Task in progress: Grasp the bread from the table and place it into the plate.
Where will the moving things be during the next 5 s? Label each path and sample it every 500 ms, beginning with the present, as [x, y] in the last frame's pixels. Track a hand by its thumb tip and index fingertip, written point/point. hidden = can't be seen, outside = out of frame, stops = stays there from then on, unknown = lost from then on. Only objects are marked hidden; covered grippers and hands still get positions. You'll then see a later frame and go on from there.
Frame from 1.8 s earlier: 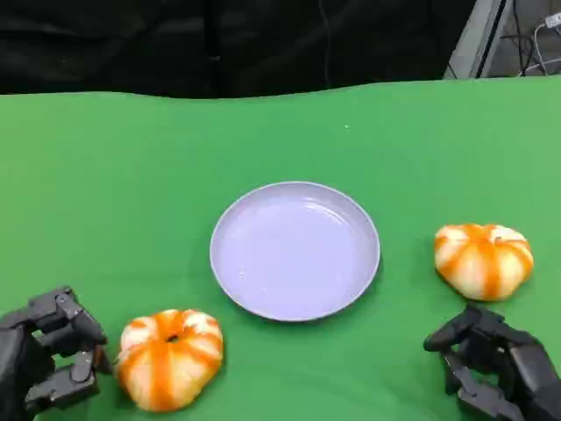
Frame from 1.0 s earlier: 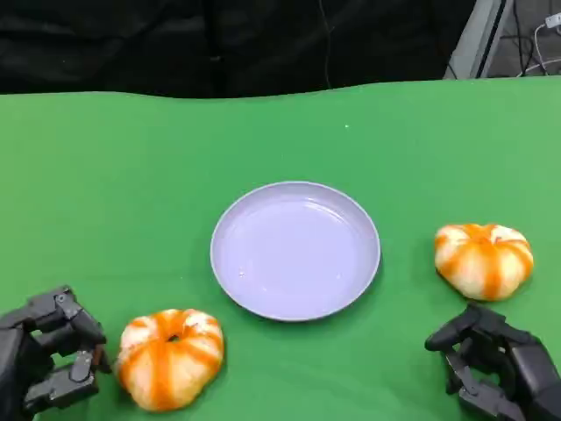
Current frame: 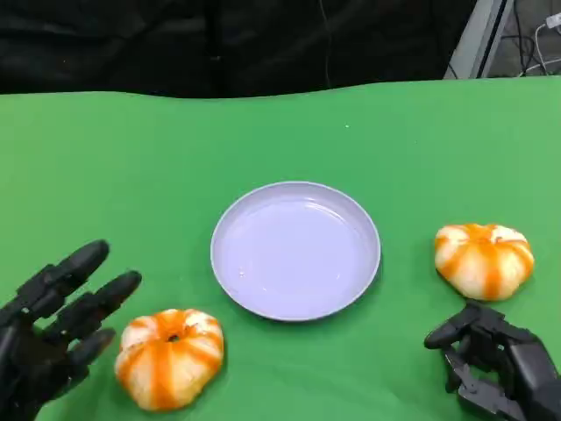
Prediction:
orange-striped bread roll: [170, 359] [170, 359] [170, 359] [169, 358] [167, 355] [164, 352] [164, 347] [165, 342] [164, 342] [173, 317] [181, 293]
left black robot hand: [110, 334]/[104, 246] [139, 364]/[141, 267] [168, 393]/[177, 288] [183, 408]/[200, 303] [176, 403]/[202, 309] [169, 397]/[204, 314] [168, 388]/[204, 318] [171, 378]/[202, 321] [174, 375]/[198, 328] [185, 350]/[207, 300] [195, 325]/[216, 271]

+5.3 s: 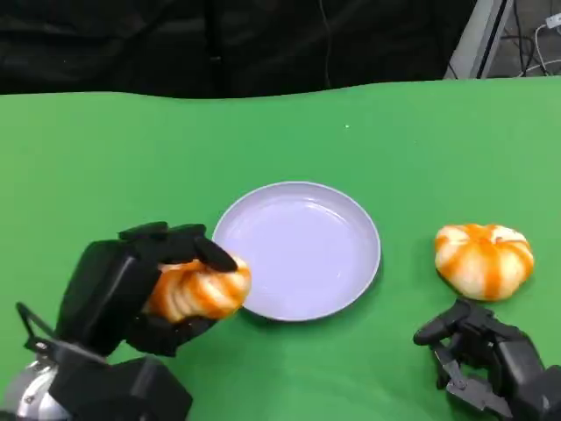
orange-striped bread roll: [198, 286] [240, 264] [263, 248] [272, 250] [282, 254] [284, 259] [285, 262] stops
left black robot hand: [214, 319]/[234, 267] [254, 296]/[274, 246] [277, 280]/[297, 229] [285, 284]/[306, 232] [291, 289]/[316, 238] [293, 285]/[319, 234] [292, 261]/[310, 196] [279, 247]/[292, 170] [216, 269]/[236, 188] [154, 291]/[179, 207] [116, 312]/[141, 228]

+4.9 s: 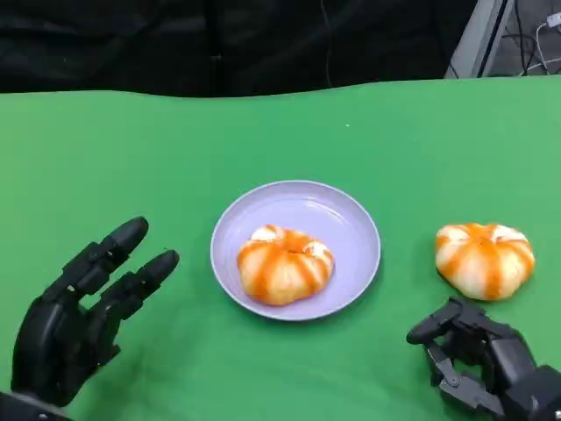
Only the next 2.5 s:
left black robot hand: [114, 309]/[143, 223] [126, 325]/[135, 246] [138, 331]/[134, 256] [133, 327]/[139, 268] [121, 327]/[143, 288] [114, 328]/[142, 315]

